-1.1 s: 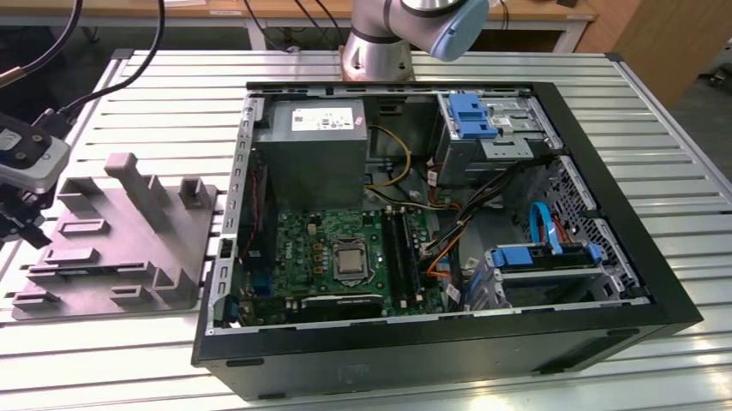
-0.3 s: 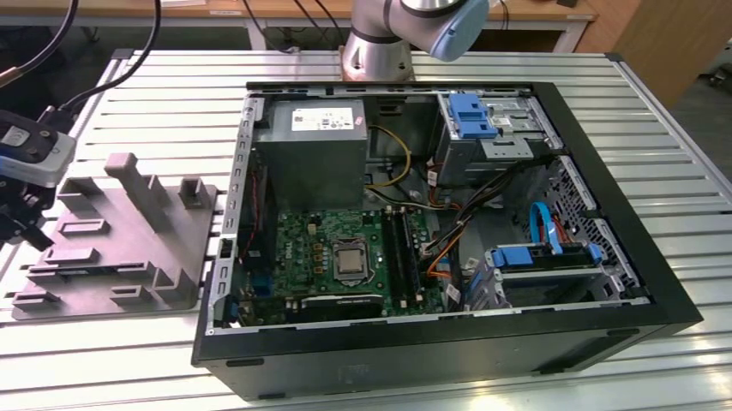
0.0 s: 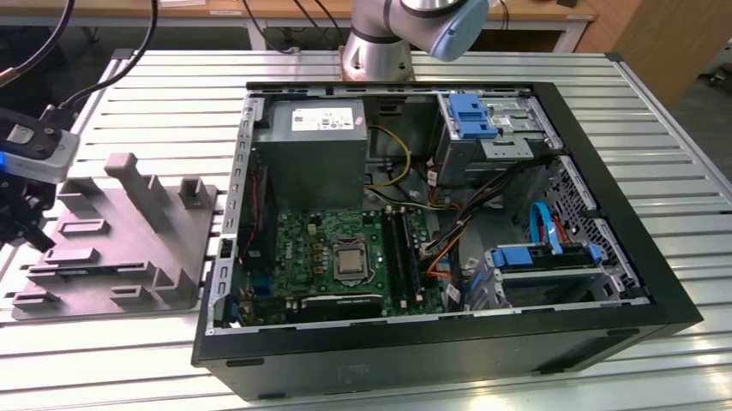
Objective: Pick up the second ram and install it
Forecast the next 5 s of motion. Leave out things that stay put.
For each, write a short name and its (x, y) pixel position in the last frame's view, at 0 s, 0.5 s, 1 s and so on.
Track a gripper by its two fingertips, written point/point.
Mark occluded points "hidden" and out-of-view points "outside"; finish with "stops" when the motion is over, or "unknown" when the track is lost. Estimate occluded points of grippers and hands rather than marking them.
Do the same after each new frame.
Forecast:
gripper: (53, 258)/(53, 258) (55, 260)/(54, 260) (56, 261)/(56, 262) (57, 263)/(57, 263) (59, 264)/(58, 265) (62, 267)/(62, 267) (64, 269)/(64, 270) (65, 270)/(65, 270) (68, 270)/(68, 270) stops

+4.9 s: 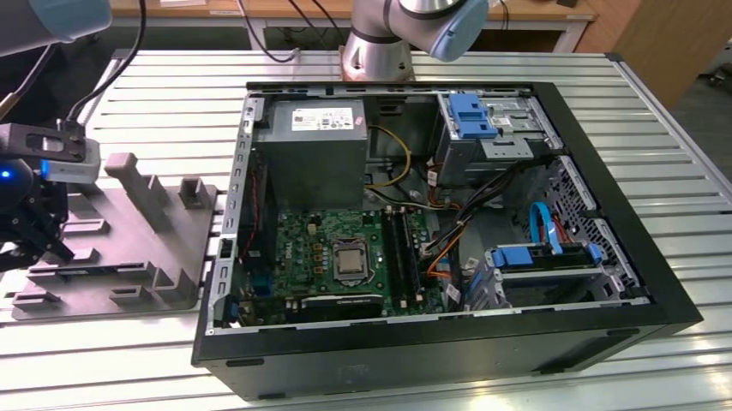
gripper: (72, 271)/(72, 271) (75, 266)/(75, 266) (79, 269)/(79, 269) (80, 272)/(80, 272) (81, 273)/(81, 273) (81, 274)/(81, 274) (81, 274)/(81, 274) (82, 274)/(82, 274) (82, 274)/(82, 274) (84, 270)/(80, 279) (86, 265)/(78, 284)

